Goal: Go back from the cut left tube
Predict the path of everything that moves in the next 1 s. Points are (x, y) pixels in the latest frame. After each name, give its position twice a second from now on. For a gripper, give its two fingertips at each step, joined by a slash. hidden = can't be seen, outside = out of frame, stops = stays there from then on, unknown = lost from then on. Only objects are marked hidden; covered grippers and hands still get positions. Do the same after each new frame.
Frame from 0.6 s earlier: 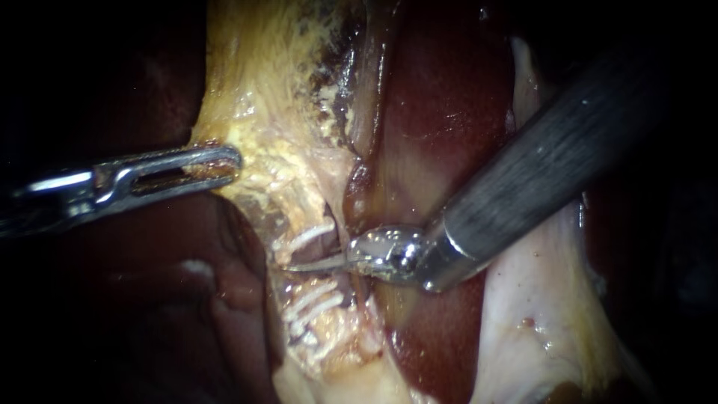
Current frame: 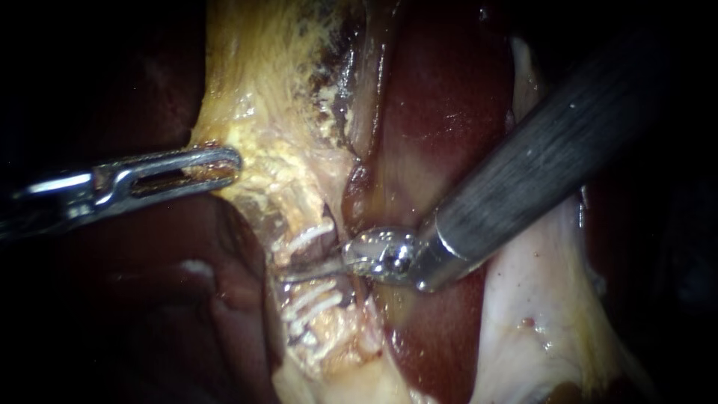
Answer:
right gripper: (282, 276)/(277, 281) (312, 254)/(307, 296) (362, 242)/(373, 297)

